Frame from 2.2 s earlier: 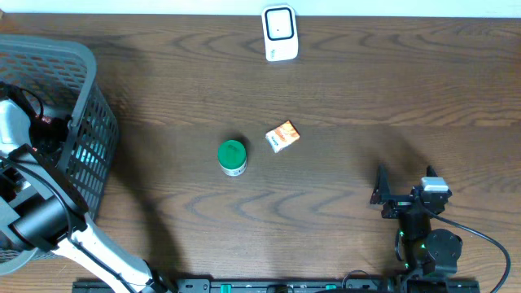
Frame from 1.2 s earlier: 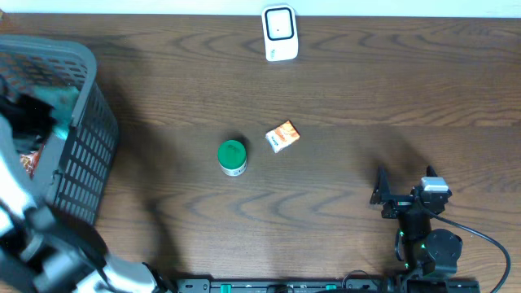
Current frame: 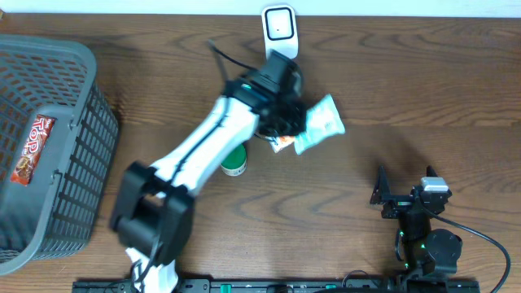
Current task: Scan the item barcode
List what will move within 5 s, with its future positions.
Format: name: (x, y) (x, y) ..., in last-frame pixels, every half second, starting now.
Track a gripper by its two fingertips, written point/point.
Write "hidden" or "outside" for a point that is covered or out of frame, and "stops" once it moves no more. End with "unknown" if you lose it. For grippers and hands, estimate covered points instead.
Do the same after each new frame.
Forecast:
light teal wipes packet: (318, 125) (321, 150) stops
red candy bar: (33, 149) (33, 149) (33, 149) (33, 149) (33, 149) (33, 149) (33, 149) (33, 149) (23, 142) (38, 118) (217, 65)
robot's left gripper: (303, 131)/(305, 131) (297, 145)/(325, 148) (153, 20)/(210, 17) outside/(16, 112) outside/(37, 130) (0, 146)/(41, 128) (22, 153)/(59, 138) (34, 145)/(48, 138) (41, 137)/(43, 136) (4, 63)/(5, 62) (222, 68)/(223, 69)

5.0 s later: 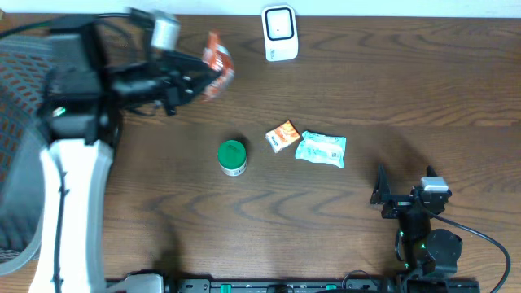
red candy bar: (217, 65) (252, 79) (278, 82) (271, 64) (265, 46) (265, 46) (249, 39) (240, 34) (237, 33) (240, 33) (243, 33)
robot's left gripper: (222, 68)/(223, 69) (256, 82)/(256, 83) (282, 80)/(282, 82) (287, 60)/(287, 62) (269, 43)/(269, 45) (269, 43)/(269, 45) (251, 35)/(251, 36) (240, 30)/(240, 32) (240, 30)/(240, 32) (248, 29)/(248, 31) (248, 28)/(248, 31)

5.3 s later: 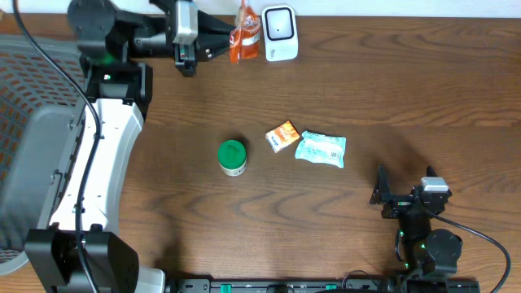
red candy bar: (245, 33) (255, 34) (265, 30) (275, 14) (270, 27) (259, 22) (253, 18) (252, 17) (256, 16) (284, 17) (349, 46)
robot's left gripper: (248, 30)/(248, 32) (236, 26)/(237, 27) (256, 43)/(257, 44) (267, 12)/(268, 13) (268, 32)/(269, 33) (269, 22)/(269, 23) (266, 27)/(267, 28) (261, 22)/(261, 23) (265, 27)/(265, 28) (301, 19)/(301, 20) (343, 51)/(344, 52)

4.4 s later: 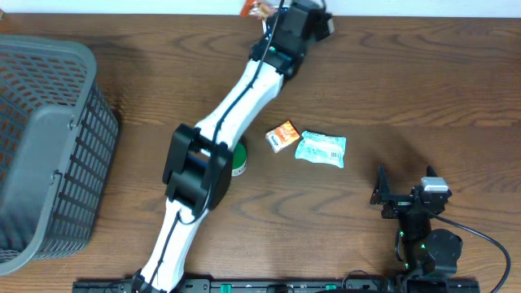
red candy bar: (269, 11) (345, 39) (362, 72) (378, 109) (390, 142) (394, 142) (394, 142) (394, 142) (396, 143) (406, 148) (415, 153)
robot's left gripper: (288, 18)/(288, 19) (337, 47)/(338, 48) (382, 77)/(383, 78) (388, 101)/(389, 102) (379, 95)/(394, 108) (335, 31)/(351, 44) (200, 1)/(234, 21) (179, 19)/(220, 48) (183, 32)/(222, 58) (184, 36)/(222, 62) (181, 40)/(220, 64)
robot's right gripper: (381, 166)/(425, 167) (381, 166)/(425, 167) (381, 166)/(424, 167) (381, 166)/(425, 167) (381, 166)/(425, 167) (384, 162)/(428, 163) (406, 152)/(447, 171) (377, 117)/(404, 143) (392, 125)/(408, 156) (403, 129)/(412, 151) (415, 145)/(415, 145)

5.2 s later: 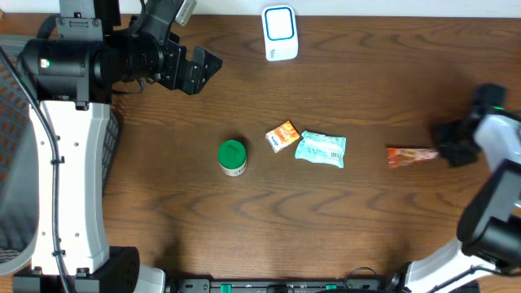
light teal wipes packet: (321, 150) (321, 150) (321, 150) (321, 150) (321, 150) (321, 150) (321, 150) (322, 149) (333, 136) (343, 130) (345, 129)
red candy bar: (419, 155) (513, 187) (516, 170) stops
robot's right gripper: (444, 152)/(444, 152) outside outside outside (435, 49)/(459, 76) (304, 112)/(340, 98) (295, 136)/(318, 116) (304, 145)/(315, 133) (318, 123)/(318, 123) (343, 106)/(359, 116) (334, 116)/(366, 125)

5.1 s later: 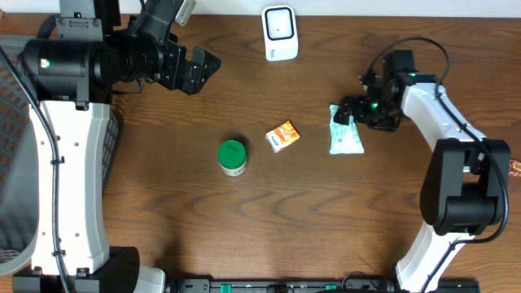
light teal wipes packet: (345, 129) (345, 130) (342, 132) (345, 125) (352, 102) (328, 110) (328, 92) hidden (315, 17) (289, 19) (270, 22)
robot's right gripper: (336, 119)/(367, 124) (331, 128)/(354, 125) (333, 122)/(342, 120) (341, 123)/(341, 123) (362, 84)/(362, 84) (324, 105)/(324, 105) (347, 59)/(348, 59) (340, 15)/(341, 15) (312, 11)/(312, 11) (286, 2)/(286, 2) (261, 17)/(261, 17)

